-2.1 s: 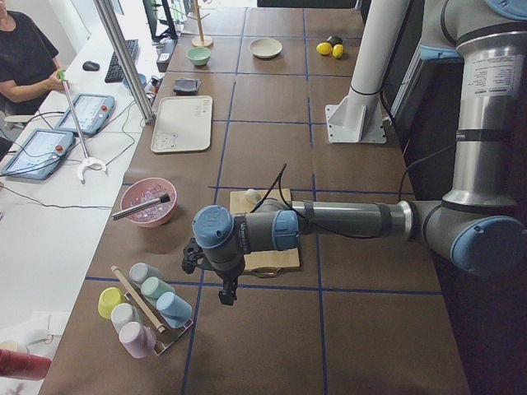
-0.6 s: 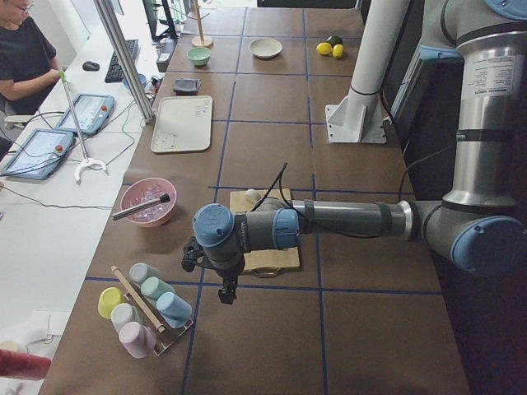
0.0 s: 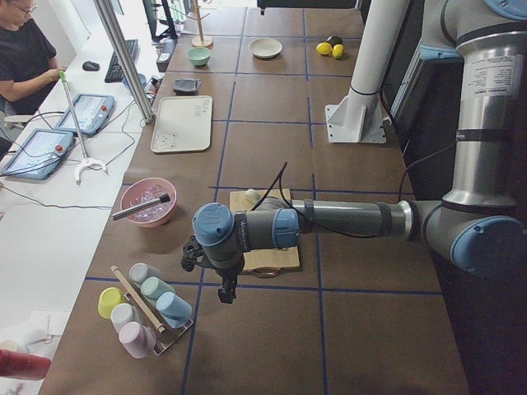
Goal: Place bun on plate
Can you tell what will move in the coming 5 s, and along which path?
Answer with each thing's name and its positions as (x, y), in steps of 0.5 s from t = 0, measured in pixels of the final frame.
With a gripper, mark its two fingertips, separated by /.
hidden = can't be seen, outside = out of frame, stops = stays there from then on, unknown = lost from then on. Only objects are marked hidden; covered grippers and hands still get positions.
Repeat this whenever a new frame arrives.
cream round plate: (265, 48) (265, 48) (265, 48) (265, 48) (265, 48) (263, 47) (256, 44) (249, 41) (242, 64) (244, 89) (252, 110)
robot's right gripper: (264, 18)/(266, 12) (266, 32)/(267, 25) (267, 41)/(269, 35) (268, 43)/(270, 36) (268, 43)/(269, 40) (269, 42)/(269, 42) (266, 33)/(266, 32) (253, 36)/(253, 35) (248, 65)/(248, 65) (253, 94)/(254, 94) (261, 103)/(262, 102)

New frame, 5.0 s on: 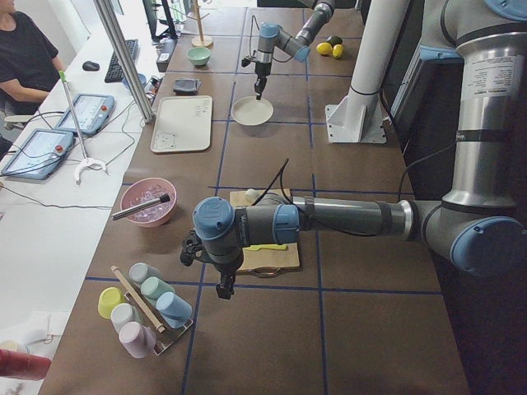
robot's left gripper: (231, 292)/(239, 262) (230, 292)/(239, 261) (228, 283)/(236, 253) (227, 251)/(234, 224) (238, 217)/(242, 194) (249, 200)/(251, 180) (254, 199)/(256, 181) (254, 204)/(256, 187) (252, 204)/(254, 187) (252, 203)/(254, 190) (253, 202)/(254, 194)
robot's right gripper: (261, 103)/(262, 103) (264, 106)/(265, 105) (262, 103)/(267, 98) (256, 91)/(261, 83) (250, 71)/(252, 61) (247, 49)/(247, 40) (249, 32)/(248, 24) (250, 28)/(249, 20) stops

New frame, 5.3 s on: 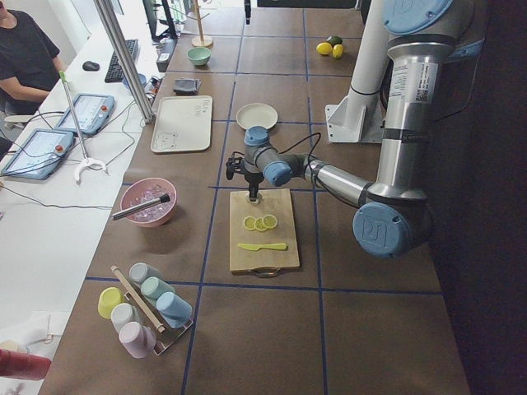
small white bun: (254, 197) (255, 170) (256, 143) (256, 117) stops
robot's left gripper: (253, 202)/(254, 195) (253, 188)/(253, 183) (251, 151)/(251, 147) (256, 121)/(255, 117) (258, 115)/(257, 111) (258, 117)/(257, 114) (258, 119)/(258, 115) (259, 122)/(257, 113) (258, 121)/(256, 110) (254, 118)/(252, 106) (247, 135)/(248, 121)
robot's right gripper: (249, 26)/(248, 19) (249, 25)/(248, 17) (252, 20)/(252, 13) (260, 11)/(259, 4) (264, 6)/(263, 0) stops

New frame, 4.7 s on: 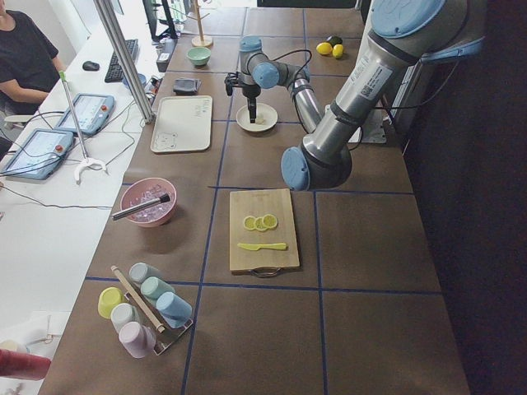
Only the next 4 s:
robot's left gripper: (253, 124)/(251, 110) (240, 151)/(243, 135) (228, 204)/(235, 184) (223, 271)/(232, 242) (228, 303)/(235, 272) stops

